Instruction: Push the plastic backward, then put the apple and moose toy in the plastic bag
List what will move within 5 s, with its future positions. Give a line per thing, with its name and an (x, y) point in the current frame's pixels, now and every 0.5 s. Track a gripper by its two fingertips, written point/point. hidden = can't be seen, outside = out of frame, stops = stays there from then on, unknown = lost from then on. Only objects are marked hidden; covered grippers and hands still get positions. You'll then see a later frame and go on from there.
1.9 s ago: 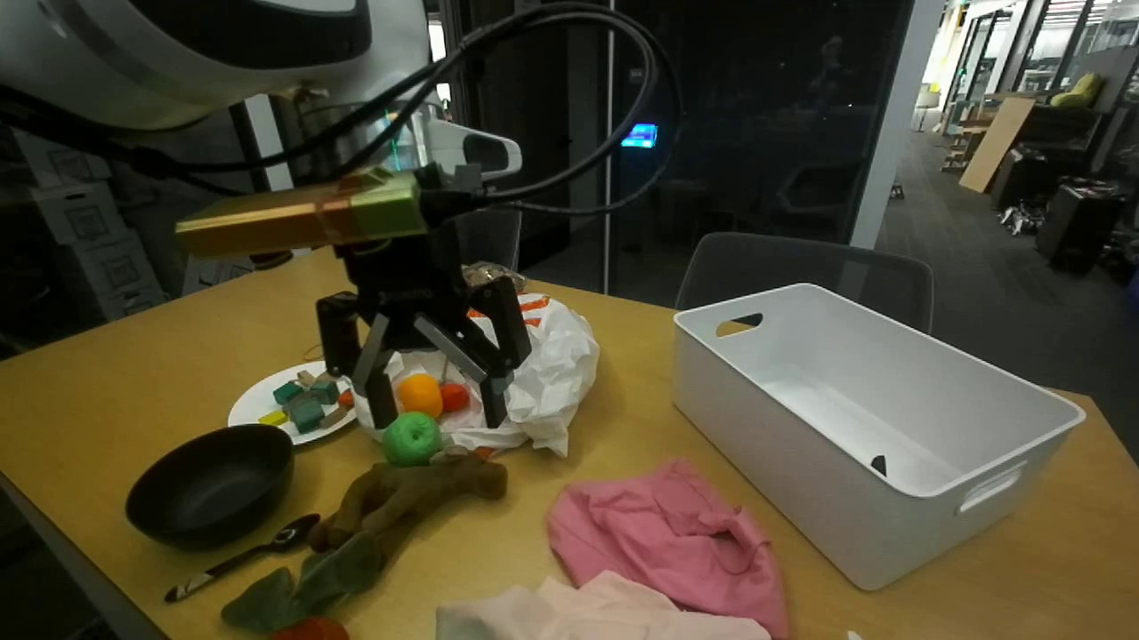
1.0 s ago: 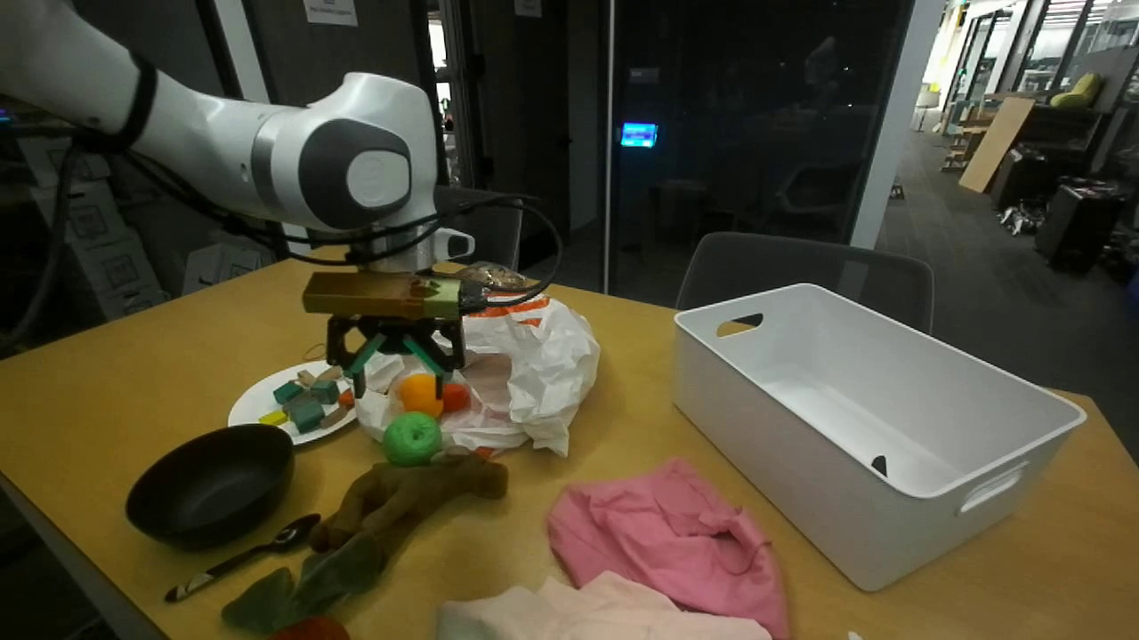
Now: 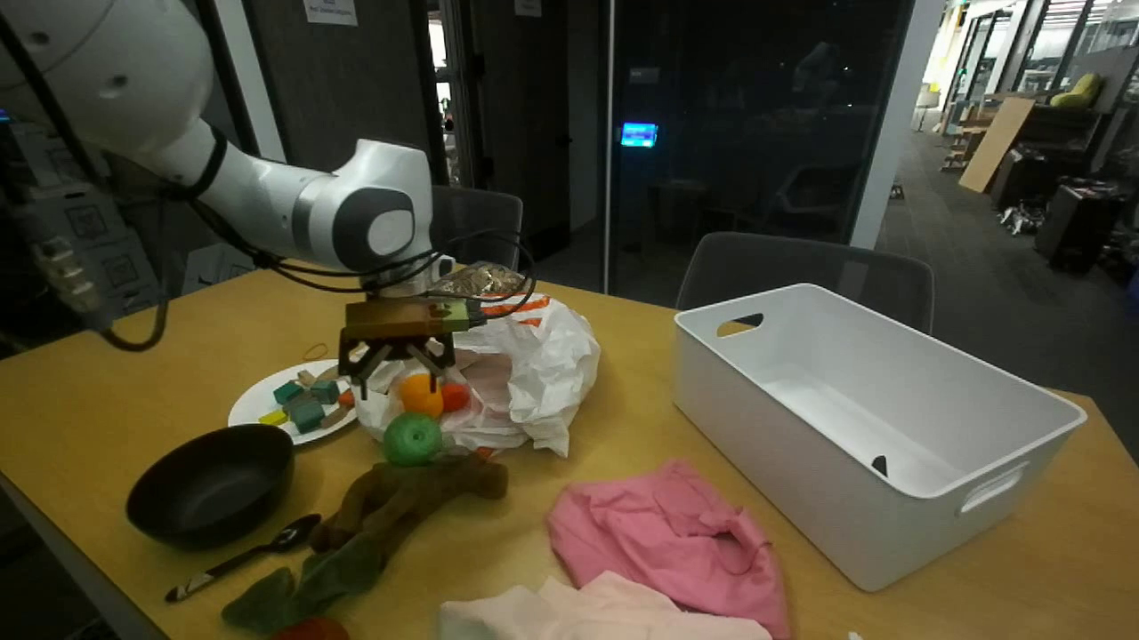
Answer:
white plastic bag: (484, 373) (481, 373) (488, 369) (497, 365) (507, 360) (534, 350) stops
orange fruit: (418, 396) (420, 396) (437, 385) (454, 373) (473, 363) (496, 366) (502, 369) stops
small red fruit: (452, 396) (452, 396) (463, 392) (474, 387) (488, 381) (519, 373) stops
gripper: (431, 391)/(368, 397) (452, 389)/(395, 399) (457, 393)/(422, 399) (469, 379)/(435, 388) (493, 354)/(462, 369) (522, 351)/(491, 373) (528, 332)/(485, 360) (520, 318)/(466, 341) (455, 352)/(393, 365) (451, 374)/(389, 387) (445, 419)/(381, 430)

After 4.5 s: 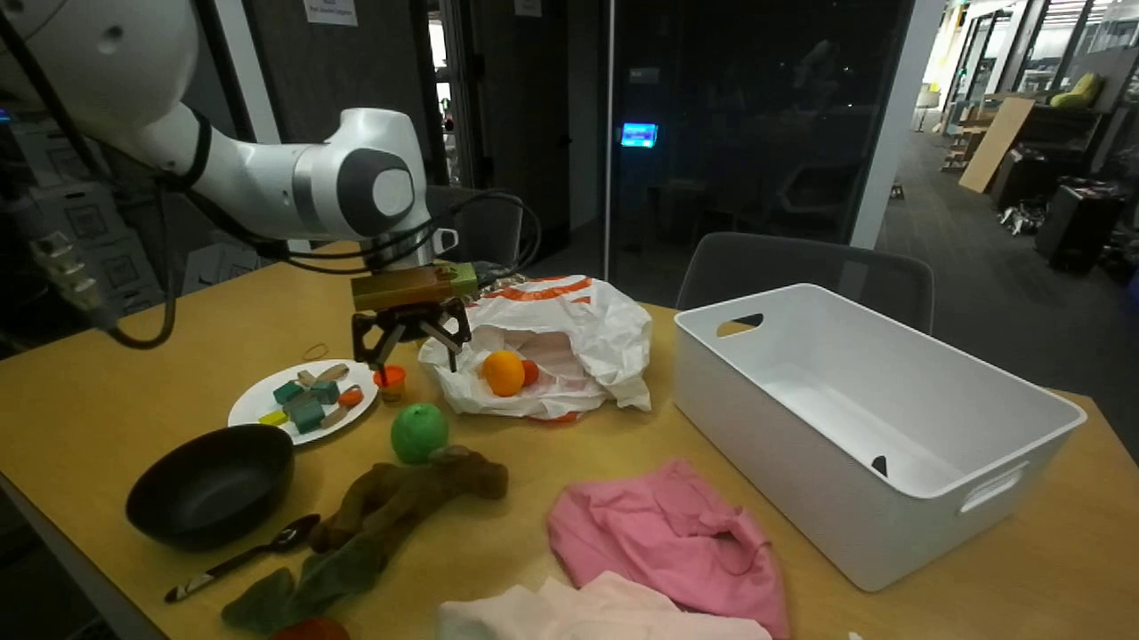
green apple: (420, 432) (420, 432) (424, 431) (440, 401) (466, 365) (493, 339) (506, 318) (521, 323) (543, 343) (554, 353) (553, 352)
gripper: (452, 371)/(389, 384) (445, 417)/(382, 428) (452, 434)/(394, 444) (466, 419)/(415, 427) (495, 355)/(448, 368) (521, 337)/(480, 353) (531, 317)/(490, 333) (544, 328)/(504, 343) (570, 336)/(532, 352) (579, 355)/(534, 375) (584, 313)/(537, 331)

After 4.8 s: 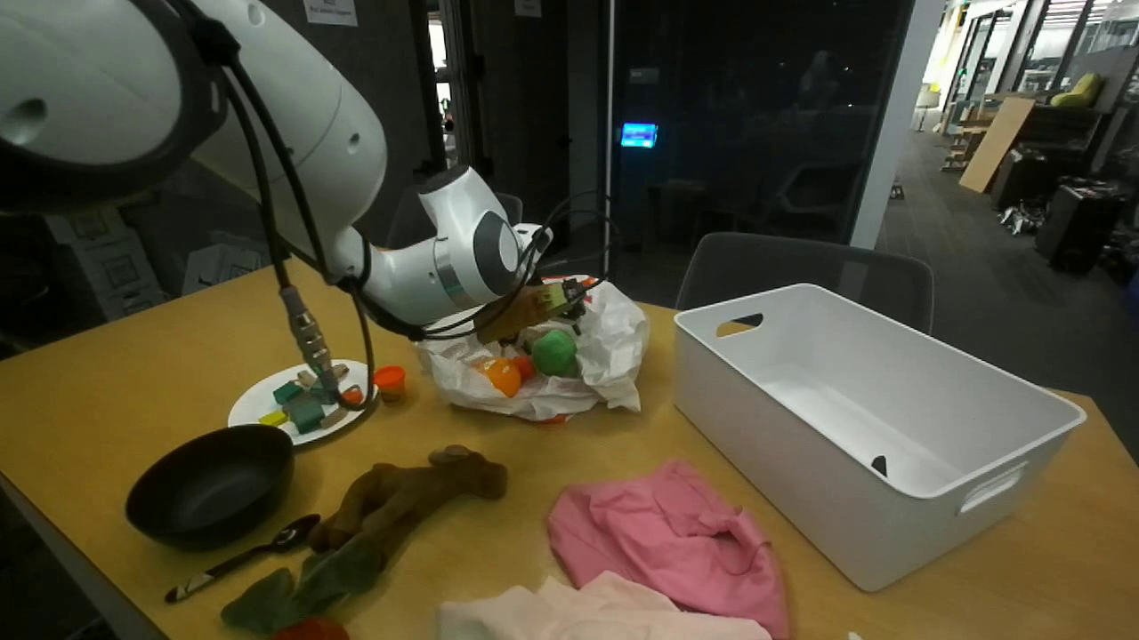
gripper: (578, 335)/(533, 353) (571, 319)/(521, 334) (579, 332)/(531, 355) (592, 352)/(551, 384) (598, 339)/(564, 376) (600, 340)/(571, 374) (594, 357)/(583, 370) (587, 358)/(581, 364) (586, 331)/(579, 338) (586, 320)/(581, 326) (593, 296)/(588, 302)

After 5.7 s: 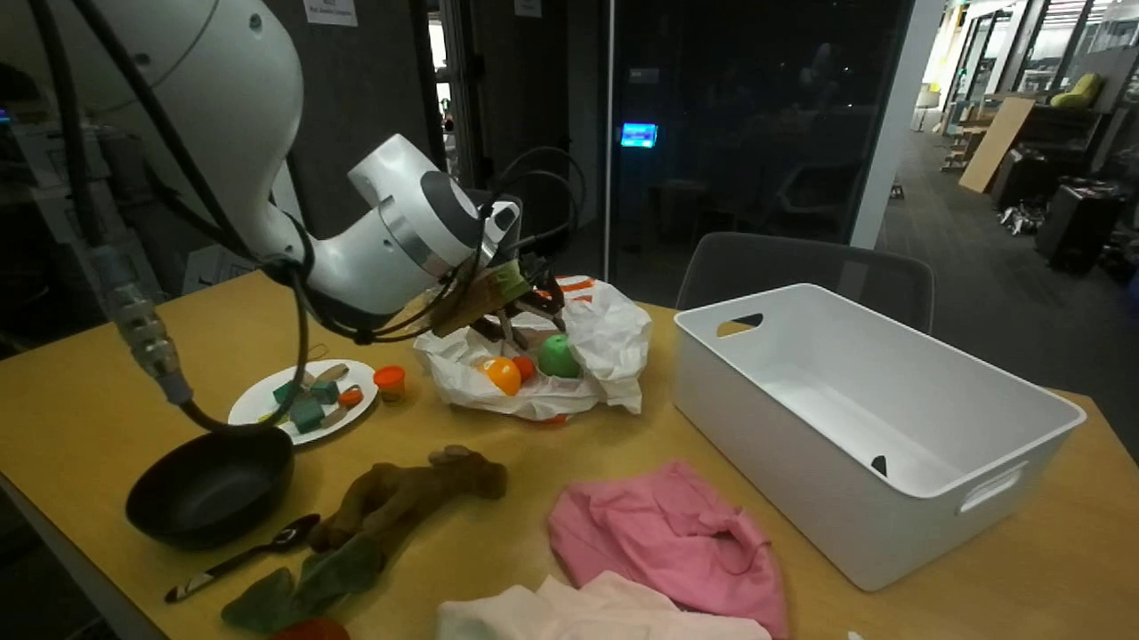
brown moose toy: (404, 501) (404, 501) (404, 501) (404, 501) (407, 499) (410, 497) (417, 486) (450, 426) (481, 367) (486, 324) (480, 329)
gripper: (564, 329)/(531, 347) (510, 377)/(449, 386) (468, 432)/(393, 428) (465, 452)/(392, 454) (455, 489)/(384, 482) (444, 505)/(378, 492) (438, 496)/(409, 491) (457, 448)/(448, 447) (489, 364)/(481, 365) (496, 320)/(489, 321) (482, 326)/(475, 328)

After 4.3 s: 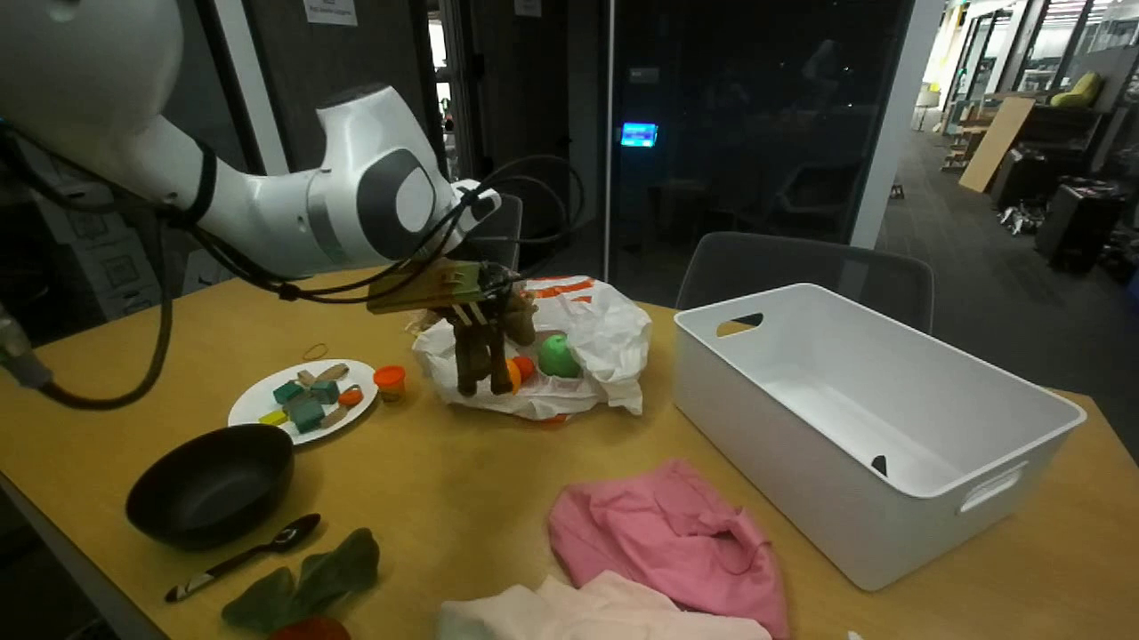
brown moose toy: (489, 334) (480, 310) (479, 368) (481, 372) (483, 375) (484, 372) (486, 368) stops
gripper: (495, 335)/(488, 336) (486, 309)/(479, 312) (486, 362)/(480, 364) (487, 369)/(480, 372) (493, 372)/(485, 376) (504, 363)/(496, 367) (507, 366)/(498, 370) (510, 369)/(475, 378) (528, 358)/(478, 370) (516, 374)/(460, 382) (452, 381)/(391, 394)

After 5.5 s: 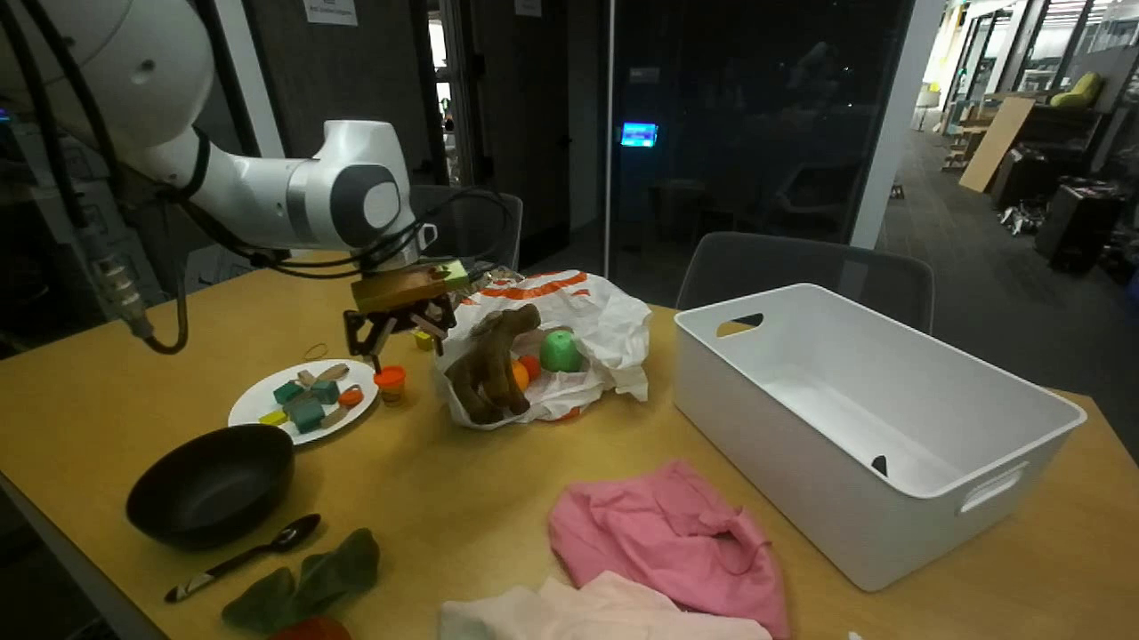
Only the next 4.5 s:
gripper: (439, 355)/(382, 372) (451, 363)/(397, 381) (451, 378)/(425, 388) (446, 388)/(441, 390) (455, 375)/(448, 378) (466, 340)/(458, 343) (458, 353)/(431, 363) (449, 344)/(395, 365) (453, 361)/(401, 381) (464, 373)/(422, 388)

